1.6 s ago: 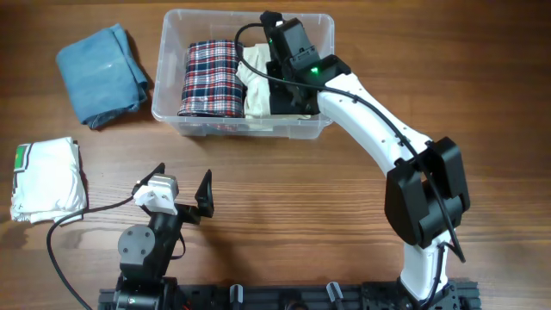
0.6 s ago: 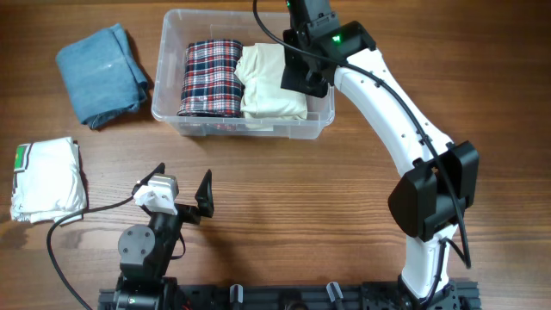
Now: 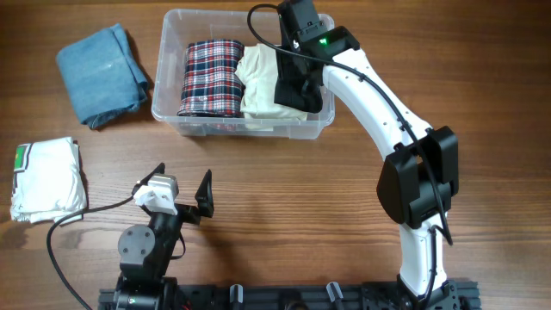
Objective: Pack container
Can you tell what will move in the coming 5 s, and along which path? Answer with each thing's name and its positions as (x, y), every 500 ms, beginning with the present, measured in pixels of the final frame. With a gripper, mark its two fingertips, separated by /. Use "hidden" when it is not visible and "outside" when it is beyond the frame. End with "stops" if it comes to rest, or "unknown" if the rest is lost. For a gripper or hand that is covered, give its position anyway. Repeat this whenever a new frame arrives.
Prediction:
robot's right gripper: (286, 64)/(314, 59) (296, 47)/(312, 45) (297, 50)/(299, 49) (285, 59)/(287, 59) (281, 10)/(284, 10) (281, 45)/(284, 45) (291, 32)/(294, 31) (299, 77)/(302, 77) (293, 78)/(297, 78) (286, 45)/(291, 45) (286, 34)/(303, 33)

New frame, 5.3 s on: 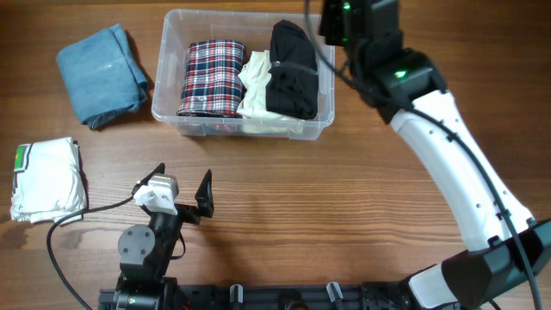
robot's left gripper: (165, 164)/(208, 171) (165, 164)/(208, 171) (165, 164)/(208, 171) (159, 154)/(205, 162) (58, 152)/(120, 136) (30, 120)/(81, 93) (34, 116)/(63, 84) (53, 109)/(76, 81) (66, 106)/(86, 81) (73, 99)/(92, 76) (86, 96)/(97, 83)
robot's right gripper: (338, 2)/(379, 5) (436, 46)/(479, 66) (431, 48)/(471, 71) stops

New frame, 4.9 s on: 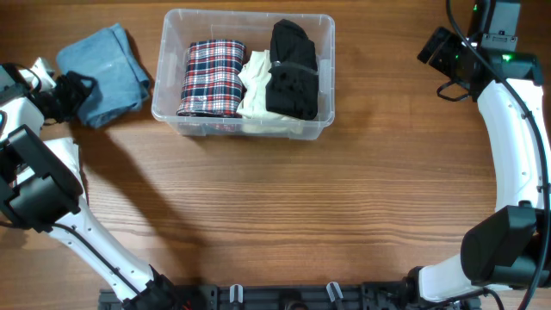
folded blue denim cloth: (104, 75) (101, 71) (90, 35) (209, 47) (237, 55) (233, 60) (228, 64) (218, 69) stops
robot's left gripper: (85, 96)/(97, 81) (88, 87)/(90, 86) outside (201, 25)/(203, 25) (230, 49)/(233, 48) (220, 47)/(223, 47) (206, 58)/(218, 55) (168, 56)/(181, 51) (214, 80)/(214, 80) (218, 101)/(218, 101) (213, 92)/(213, 92)

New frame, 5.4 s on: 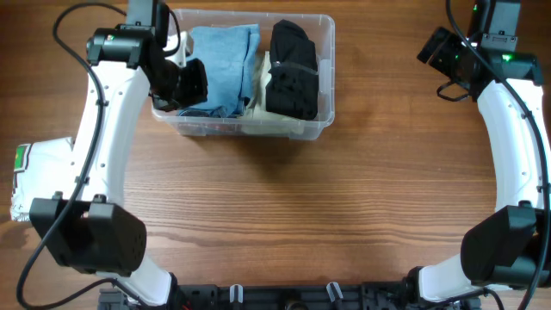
robot's left gripper: (206, 99)/(206, 99) (210, 103)/(210, 103) (222, 107)/(222, 107) (225, 86)/(225, 86) (227, 13)/(227, 13) (232, 29)/(232, 29) (233, 37)/(234, 37) (216, 24)/(219, 24) (213, 91)/(213, 91) (224, 106)/(224, 106) (225, 109)/(225, 109)

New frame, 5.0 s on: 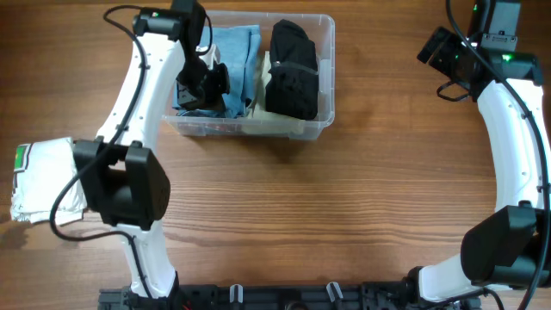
robot's left gripper: (225, 109)/(225, 109) (227, 107)/(228, 107) (229, 107)/(229, 107) (190, 52)/(199, 49) (54, 103)/(86, 72) (53, 144)/(80, 112) (18, 171)/(37, 131) (25, 175)/(25, 175) (38, 187)/(38, 187) (45, 193)/(45, 193) (57, 194)/(57, 194)

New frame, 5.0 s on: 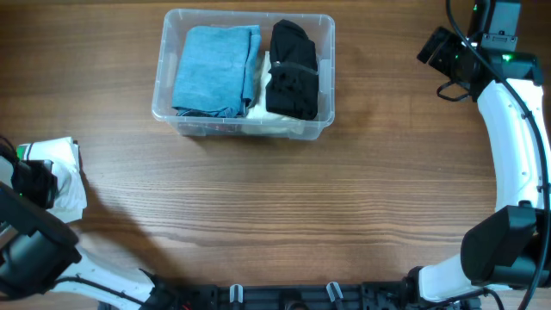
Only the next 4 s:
folded white cloth with green tag: (48, 180) (54, 172) (89, 155) (87, 154) (87, 154) (87, 154) (88, 153) (90, 148) (81, 137)
robot's left gripper: (57, 194)/(57, 194) (72, 180)/(72, 180) (110, 145)/(110, 145) (74, 168)/(82, 126) (58, 191)/(61, 150) (72, 189)/(76, 152) (70, 182)/(75, 146) (73, 169)/(75, 152) (76, 155)/(76, 154)

